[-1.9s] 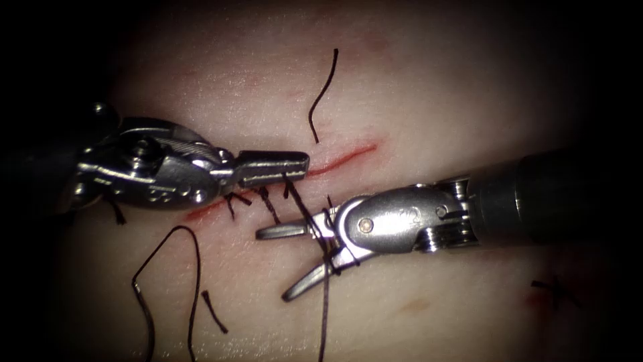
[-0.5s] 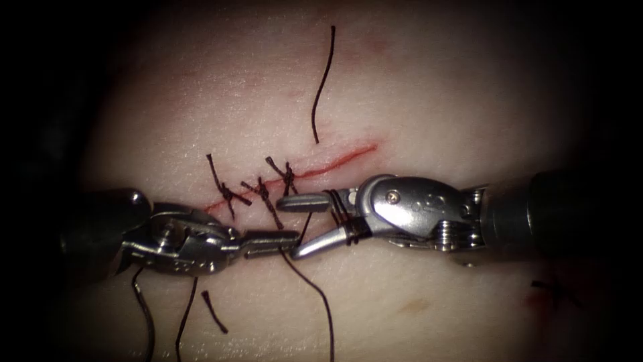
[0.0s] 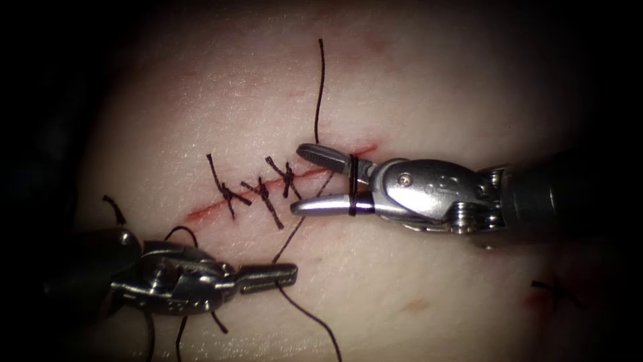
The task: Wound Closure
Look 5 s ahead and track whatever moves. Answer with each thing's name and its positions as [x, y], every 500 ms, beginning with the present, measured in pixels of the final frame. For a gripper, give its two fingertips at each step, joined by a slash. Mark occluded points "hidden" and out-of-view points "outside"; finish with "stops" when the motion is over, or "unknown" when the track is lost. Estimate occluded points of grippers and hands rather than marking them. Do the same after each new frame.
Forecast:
black suture thread: [296, 241] [299, 231] [306, 226] [301, 223] [296, 219] [289, 217] [267, 209] [244, 173] [241, 141] [239, 131] [231, 133]
left gripper: [296, 268]/[295, 280] [299, 250]/[299, 262] [320, 217]/[321, 229] [309, 196]/[310, 209] [297, 175]/[299, 188] [274, 144]/[276, 158] [202, 70]/[204, 83] [157, 23]/[159, 35] outside outside outside
right gripper: [298, 150]/[291, 208] [309, 135]/[296, 190] [329, 96]/[305, 146] [320, 93]/[304, 128] [312, 90]/[302, 110] [305, 101]/[300, 109] [306, 146]/[301, 154] [315, 161]/[310, 169] [326, 179]/[321, 187] [331, 191]/[326, 199] [327, 204]/[322, 212]

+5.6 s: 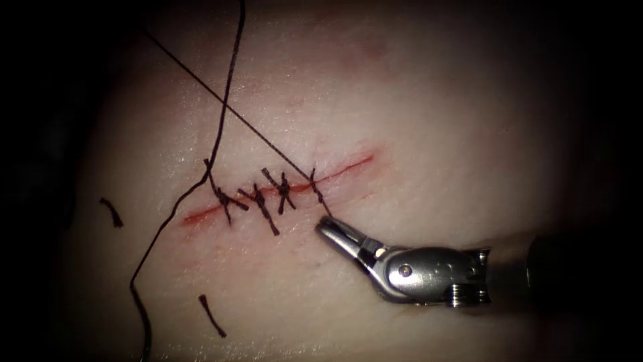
black suture thread: [221, 136] [234, 148] [246, 161] [250, 190] [260, 207] [272, 212] [282, 214] [291, 216] [291, 220] [291, 224] [292, 228]
left gripper: outside outside outside [165, 283]/[163, 300] [196, 290]/[194, 308] [236, 277]/[234, 294] [267, 246]/[266, 260] [298, 214]/[297, 226] [298, 200]/[297, 212] [297, 186]/[297, 198] [297, 191]/[297, 204]
right gripper: [323, 220]/[318, 228] [337, 221]/[320, 252] [352, 222]/[321, 277] [381, 188]/[359, 253] [348, 180]/[339, 213] [312, 178]/[311, 188] [302, 168]/[303, 179] [292, 158]/[295, 170] [304, 199]/[322, 216] [316, 241]/[348, 261] [326, 261]/[362, 282]

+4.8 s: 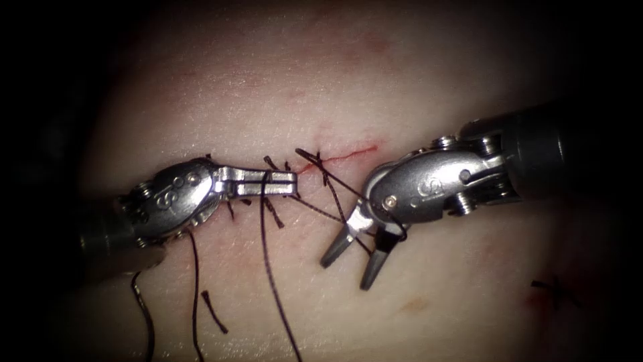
black suture thread: [291, 226] [293, 232] [295, 237] [293, 244] [281, 256] [285, 257] [302, 261] [303, 261] [303, 251] [305, 245] [290, 248]
curved suture needle: [149, 324] [149, 324] [149, 324] [149, 324] [149, 326] [161, 329] [182, 340] stops
left gripper: [296, 178]/[296, 190] [299, 212]/[298, 224] [301, 246]/[300, 258] [302, 273]/[301, 285] outside outside outside outside outside outside [354, 235]/[354, 255]
right gripper: [323, 265]/[364, 289] [330, 254]/[359, 272] [336, 243]/[354, 256] [340, 226]/[349, 234] [328, 183]/[335, 190] [302, 141]/[309, 149] [294, 118]/[301, 125] [292, 113]/[299, 120] [296, 96]/[325, 154] [304, 102]/[317, 166] [294, 118]/[298, 184]

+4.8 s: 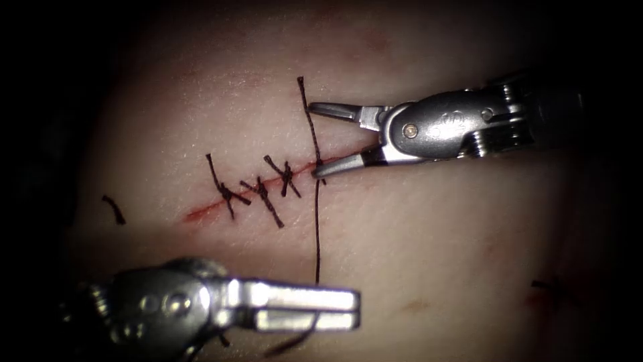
black suture thread: [306, 241] [277, 243] [275, 227] [280, 220] [277, 217] [276, 216] [276, 216] [279, 219] [284, 222] stops
left gripper: [360, 300]/[359, 321] [351, 167]/[352, 186] [351, 105]/[354, 121] [338, 98]/[340, 112] [297, 116]/[300, 128] [272, 156]/[274, 168] [274, 204]/[276, 216] [282, 230]/[284, 243] [295, 235]/[298, 248] [299, 236]/[301, 249] [299, 239]/[302, 252]
right gripper: [308, 107]/[312, 174] [274, 150]/[277, 202] [244, 201]/[245, 227] [231, 215]/[231, 230] [242, 210]/[242, 223] [272, 166]/[266, 183] [303, 101]/[283, 136] [306, 69]/[273, 113] [311, 68]/[273, 107] [279, 78]/[260, 97] [258, 87]/[253, 96]

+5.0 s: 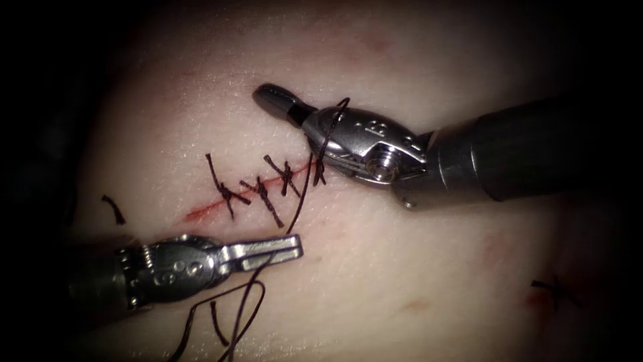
black suture thread: [286, 226] [251, 221] [201, 211] [203, 207] [205, 203] [206, 204] [213, 201] [224, 193] [226, 211] [230, 232] [256, 248]
left gripper: [299, 239]/[302, 252] [228, 189]/[230, 202] [136, 83]/[139, 96] outside outside outside outside [88, 163]/[91, 183] [88, 215]/[92, 238] [104, 268]/[109, 295] [124, 290]/[129, 320]
right gripper: [258, 87]/[253, 96] [281, 106]/[275, 114] [283, 134]/[277, 143] [306, 151]/[300, 160] [329, 168]/[323, 177] [341, 180]/[336, 189] [349, 176]/[335, 201] [360, 162]/[330, 217] [311, 137]/[281, 193] [291, 118]/[261, 173] [278, 114]/[249, 168]

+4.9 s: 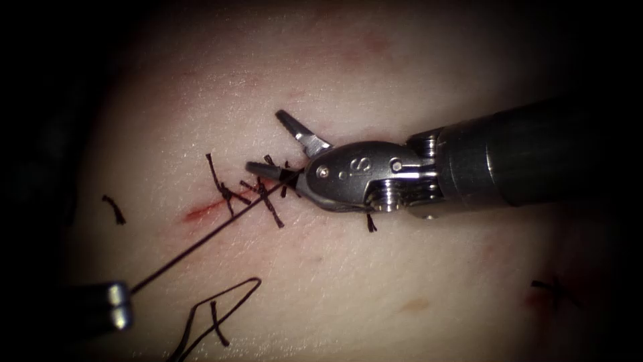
black suture thread: [236, 241] [337, 277] [352, 261] [377, 261] [382, 267] [382, 271] stops
left gripper: [124, 290]/[129, 320] outside outside [514, 204]/[528, 260] [443, 196]/[456, 271] [387, 191]/[393, 269] [382, 198]/[381, 239] [374, 207]/[374, 218] [354, 208]/[355, 219] [346, 209]/[347, 219] [346, 212]/[347, 222]
right gripper: [277, 113]/[247, 166] [281, 119]/[254, 176] [470, 99]/[440, 160] [457, 104]/[427, 165] [450, 108]/[421, 169] [445, 111]/[416, 171] [442, 111]/[414, 172] [414, 122]/[392, 183] [345, 145]/[338, 207] [289, 160]/[301, 214] [266, 162]/[287, 215]

